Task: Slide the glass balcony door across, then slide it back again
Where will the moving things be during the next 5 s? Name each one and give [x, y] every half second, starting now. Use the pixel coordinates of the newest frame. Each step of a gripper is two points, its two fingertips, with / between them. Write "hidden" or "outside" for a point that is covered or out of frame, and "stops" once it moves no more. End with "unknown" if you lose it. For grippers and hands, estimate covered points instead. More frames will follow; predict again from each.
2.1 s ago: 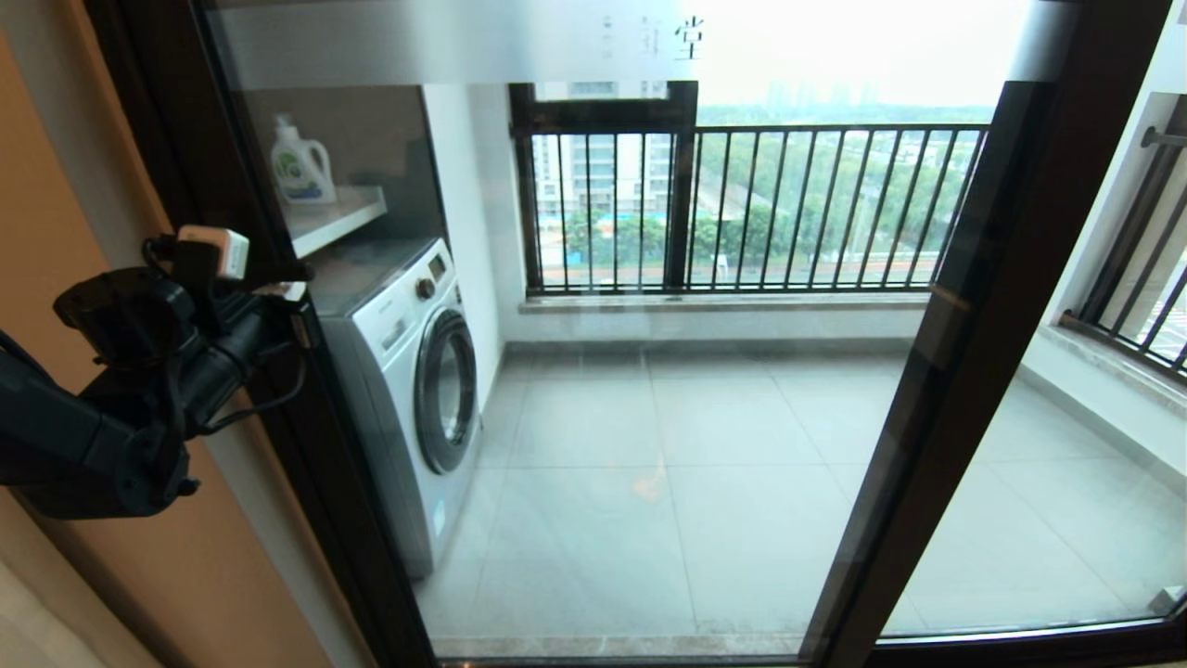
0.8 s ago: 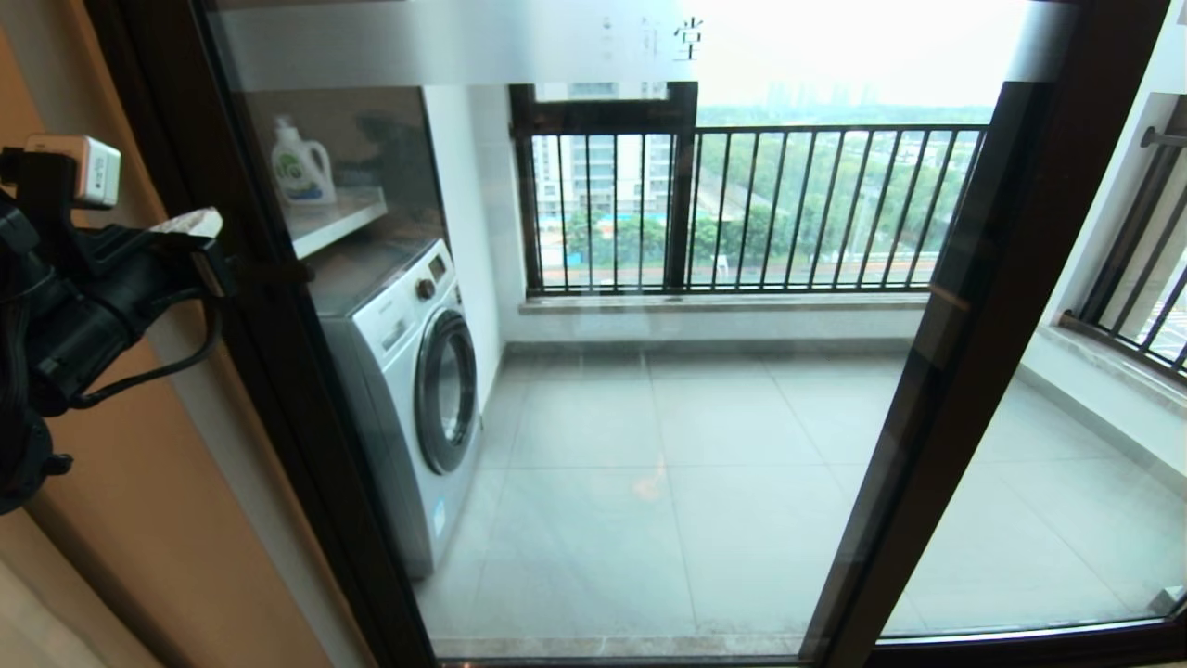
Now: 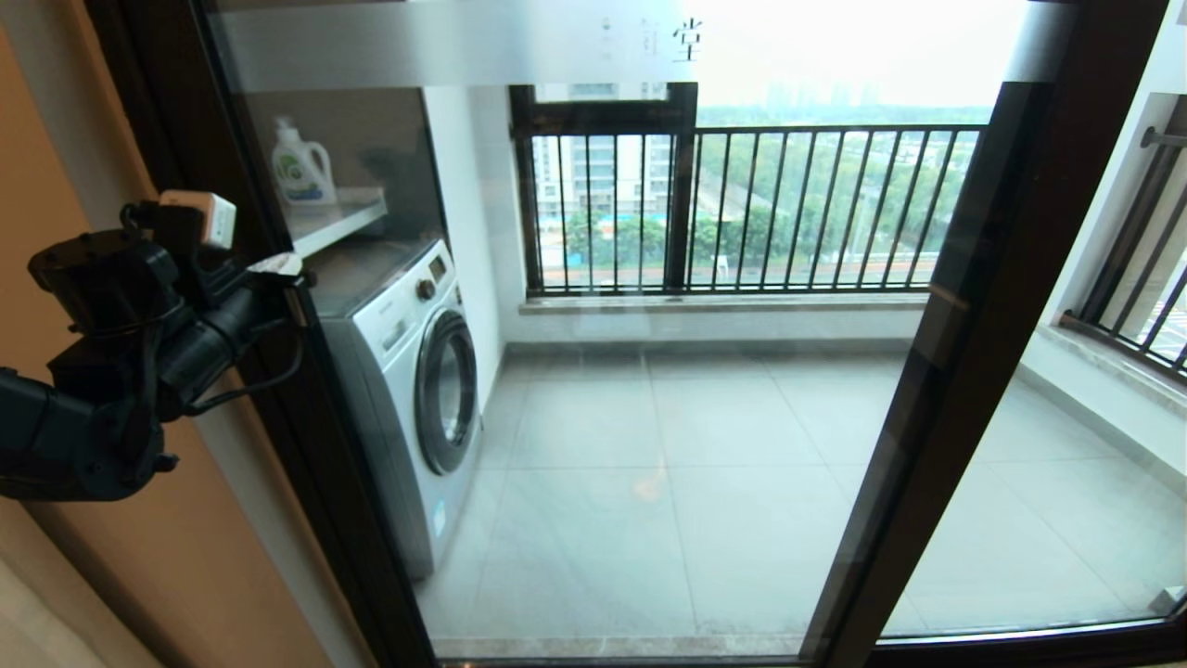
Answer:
robot's left gripper: [315, 263]/[318, 263] [314, 278]/[317, 278] [303, 307]/[306, 307] [293, 307]/[296, 307] [267, 315]/[270, 315] [259, 314]/[262, 314] [220, 313]/[223, 313] [217, 297]/[220, 297] [221, 267]/[224, 267] [219, 260]/[223, 260] [228, 271]/[232, 271]

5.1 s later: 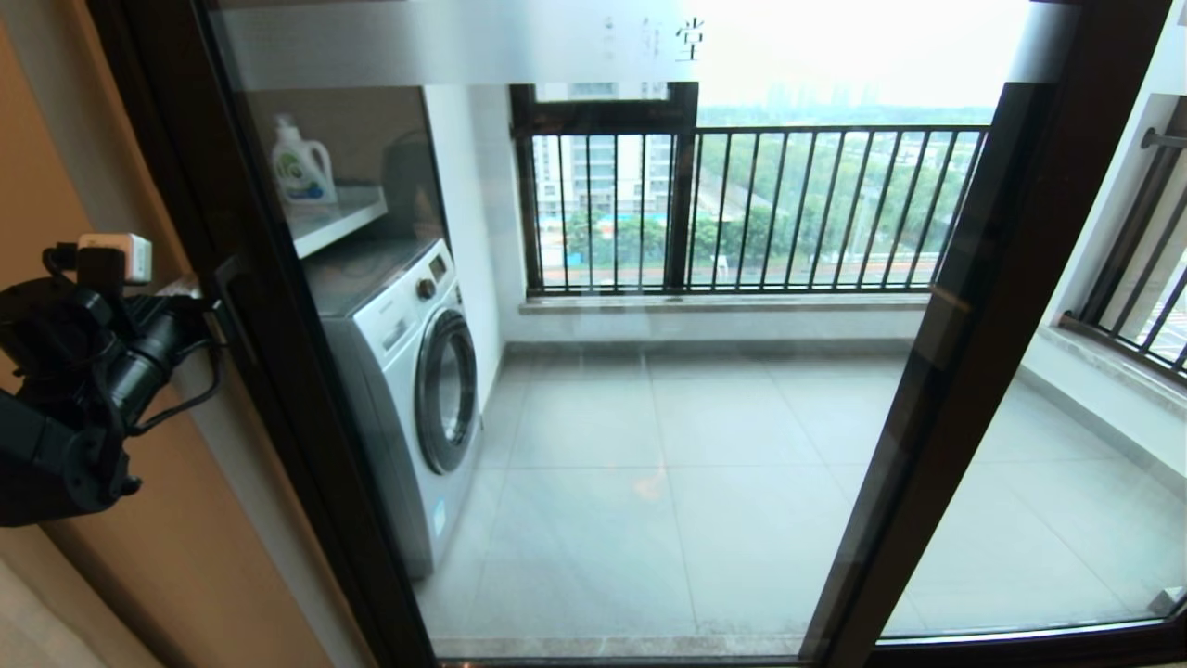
dark-framed sliding glass door: [640, 312] [644, 312] [653, 312] [669, 312] [692, 312] [711, 312] [730, 312] [749, 312] [766, 313] [782, 314] [799, 315]
robot's left gripper: [230, 270]/[233, 270] [251, 267]/[254, 267] [264, 266]/[267, 266] [277, 264]/[280, 265] [290, 264]/[293, 264] [338, 271]/[341, 271] [357, 271]/[360, 271] [384, 269]/[387, 269] [412, 267]/[415, 268] [440, 269]/[443, 270] [472, 269]/[475, 270]

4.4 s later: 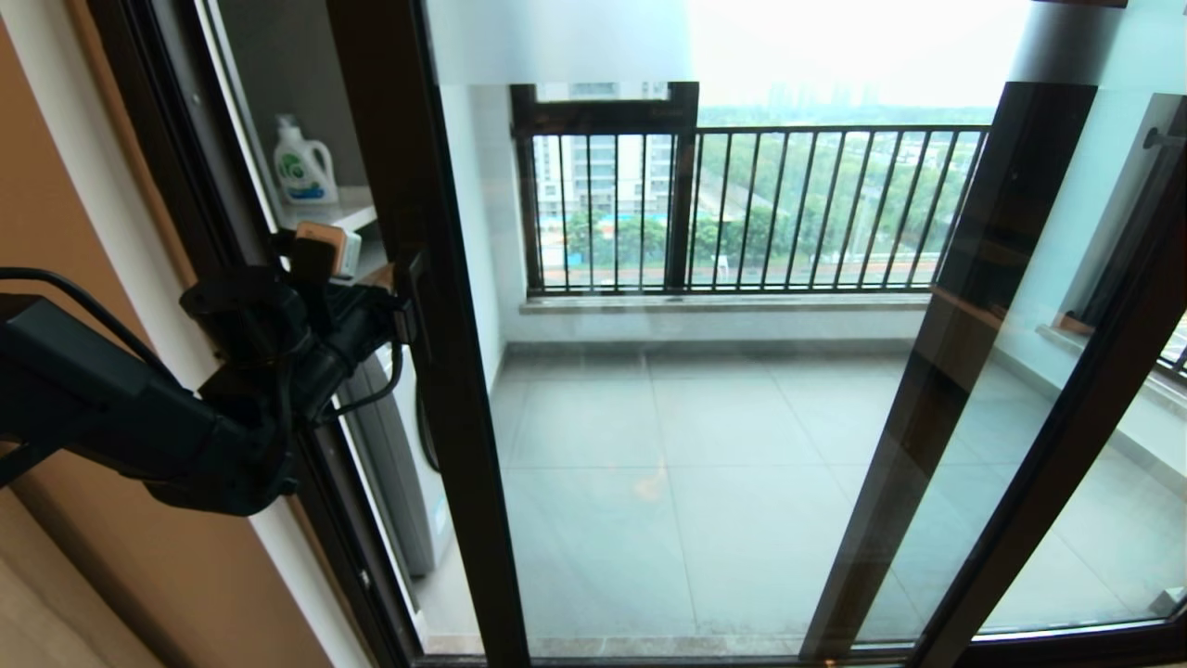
dark-framed sliding glass door: [779, 314] [795, 314] [812, 315] [828, 317] [844, 318] [860, 319] [877, 321] [890, 324] [899, 326] [910, 328] [920, 331]
robot's left gripper: [433, 268]/[436, 268] [467, 270]/[470, 271] [486, 260]/[489, 260] [514, 261]/[517, 261] [537, 262]/[540, 263] [568, 266]/[571, 267] [605, 272]/[608, 273] [627, 270]/[630, 271] [648, 264]/[651, 265] [678, 261]/[681, 262] [709, 253]/[711, 254]

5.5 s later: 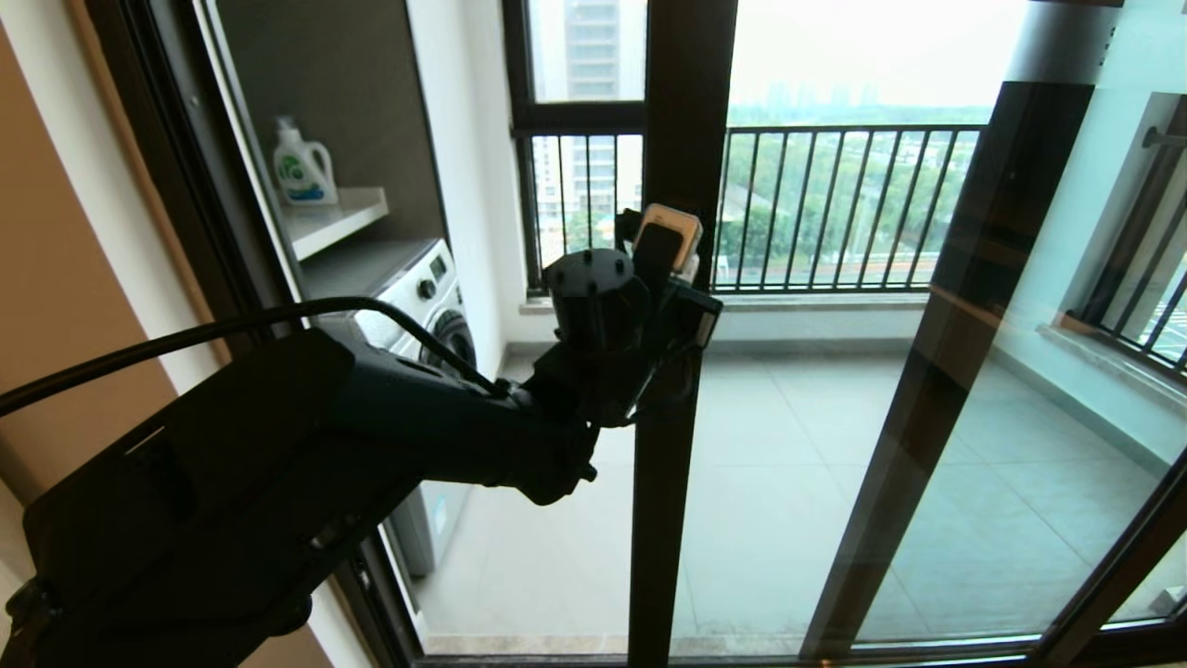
robot's left gripper: [712, 254]/[715, 255] [564, 204]/[567, 205] [222, 284]/[226, 284] outside outside outside outside outside stops

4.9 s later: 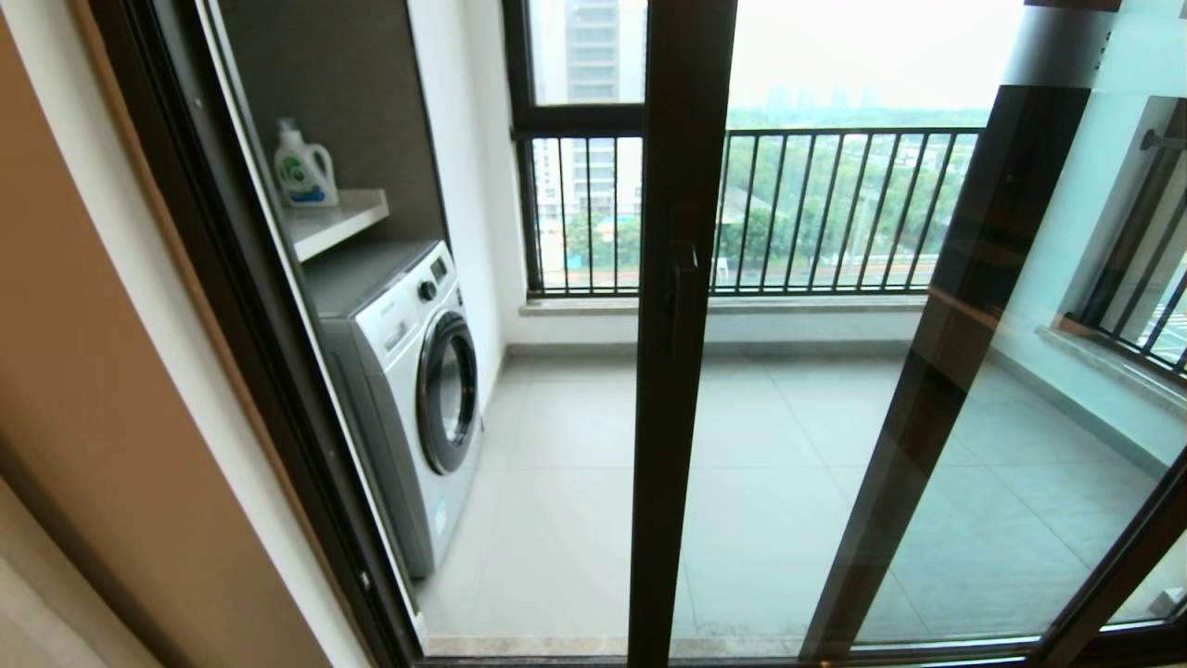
robot's right gripper: outside outside outside [1182, 150]/[1185, 149] [916, 181]/[919, 180] [701, 239]/[704, 238] [641, 289]/[644, 288] [642, 303]/[645, 303] [681, 294]/[684, 294] [700, 291]/[702, 290] [720, 291]/[722, 291]

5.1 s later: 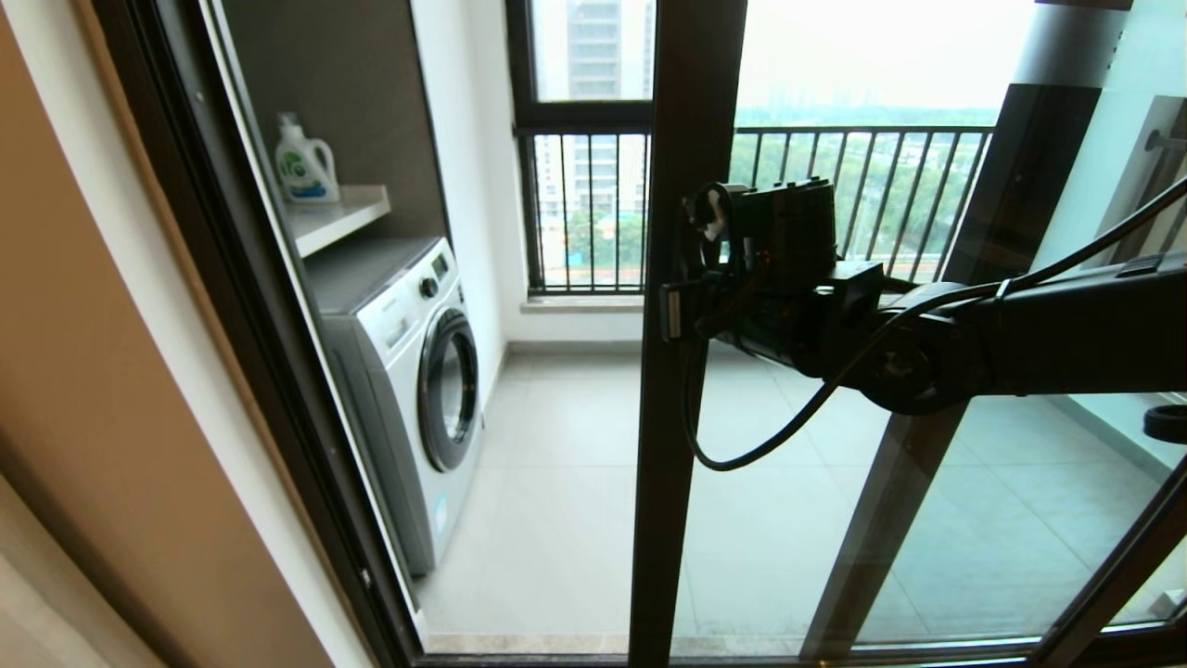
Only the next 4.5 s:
dark-framed sliding glass door: [929, 332] [938, 335] [952, 339] [969, 344] [985, 348] [1001, 351] [1017, 355] [1032, 359] [1044, 363] [1057, 367]
robot's right gripper: [721, 290]/[724, 290] [736, 285]/[738, 284] [756, 286]/[759, 285] [801, 289]/[804, 288] [842, 282]/[845, 282] [874, 288]/[877, 288] [915, 286]/[918, 286] [959, 292]/[962, 292] [989, 292]/[992, 292] [997, 293]/[1000, 293]

